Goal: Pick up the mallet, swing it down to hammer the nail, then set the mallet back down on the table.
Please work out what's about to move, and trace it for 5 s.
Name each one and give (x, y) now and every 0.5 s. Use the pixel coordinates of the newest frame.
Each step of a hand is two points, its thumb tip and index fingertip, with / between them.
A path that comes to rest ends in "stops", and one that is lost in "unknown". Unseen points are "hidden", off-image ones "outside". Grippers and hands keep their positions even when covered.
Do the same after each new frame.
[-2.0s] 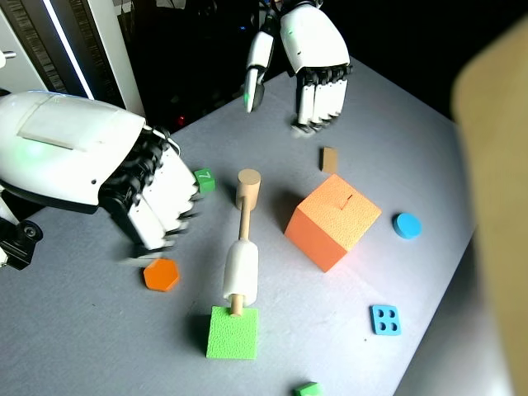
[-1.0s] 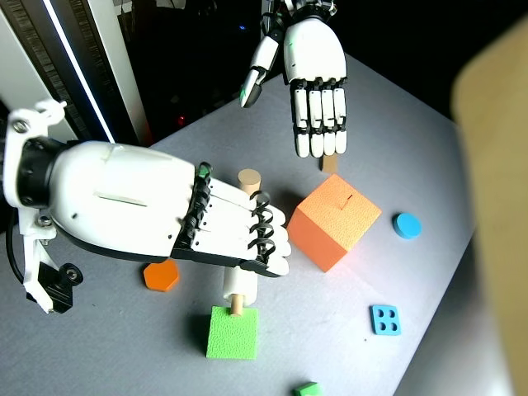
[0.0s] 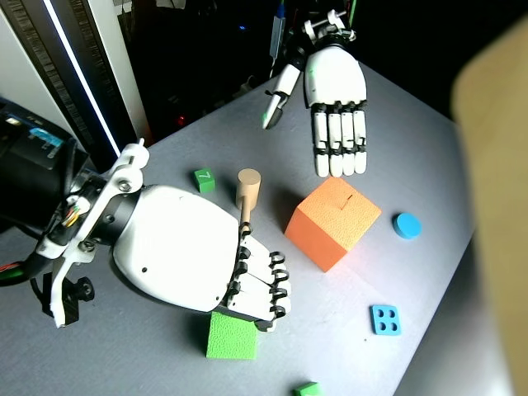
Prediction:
wooden mallet with white grip: (243, 246) (245, 246) (248, 246) (247, 246) (245, 245) (245, 246) (240, 245) (241, 245) (233, 251) (230, 238) (220, 234)
large green foam cube: (233, 332) (235, 332) (237, 331) (235, 330) (230, 330) (229, 329) (224, 329) (223, 329) (211, 342) stops
left robot hand: (224, 239)/(279, 272) (228, 244)/(280, 266) (231, 249)/(281, 260) (231, 252)/(277, 256) (228, 252)/(271, 258) (229, 253)/(274, 260) (224, 253)/(270, 260) (229, 253)/(261, 257) (228, 254)/(246, 258) (228, 239)/(240, 245) (221, 229)/(235, 239)
right robot hand: (266, 127)/(323, 175) (265, 131)/(320, 180) (263, 135)/(317, 186) (262, 138)/(316, 189) stops

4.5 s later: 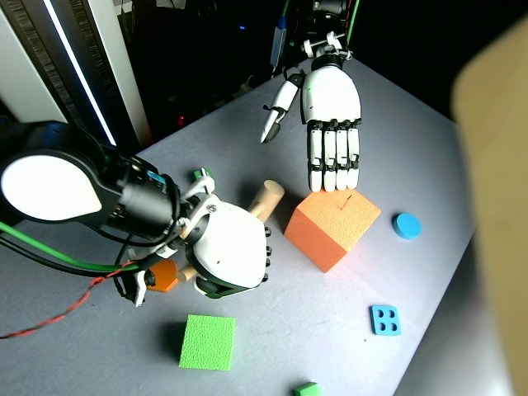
wooden mallet with white grip: (230, 238) (220, 234) (221, 227) (263, 209) (282, 201) (284, 205) (290, 211) (289, 212) (270, 229) (287, 215) (294, 223)
left robot hand: (228, 239)/(240, 245) (221, 229)/(235, 239) (224, 218)/(240, 230) (266, 201)/(284, 214) (283, 195)/(301, 207) (284, 200)/(302, 211) (288, 203)/(308, 216) (287, 205)/(306, 218) (266, 224)/(284, 236) (284, 209)/(303, 222) (289, 218)/(307, 230)

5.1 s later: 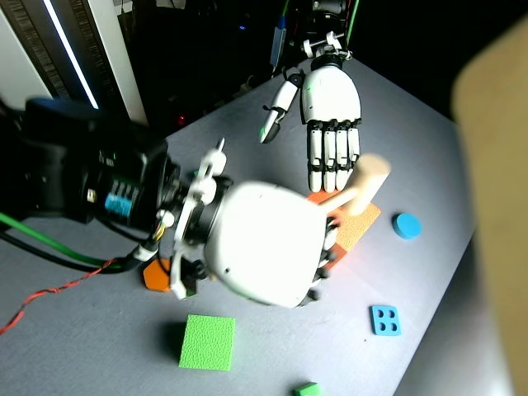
wooden mallet with white grip: (295, 226) (268, 243) (235, 219) (213, 214) (231, 216) (235, 224) (234, 233) (233, 241) stops
left robot hand: (289, 221)/(307, 233) (264, 236)/(281, 249) (234, 213)/(251, 226) (212, 209)/(226, 222) (230, 213)/(242, 225) (236, 215)/(256, 226) (237, 217)/(266, 227) (237, 216)/(276, 225) (224, 206)/(276, 219) (183, 198)/(236, 215) (171, 177)/(185, 187)
right robot hand: (262, 142)/(315, 191) (262, 142)/(315, 191) (262, 142)/(315, 191) (263, 142)/(315, 191) (265, 143)/(314, 194) (272, 134)/(325, 187) (280, 124)/(339, 177) (287, 115)/(349, 169) (285, 114)/(348, 168) (286, 114)/(345, 163) (292, 117)/(331, 137)

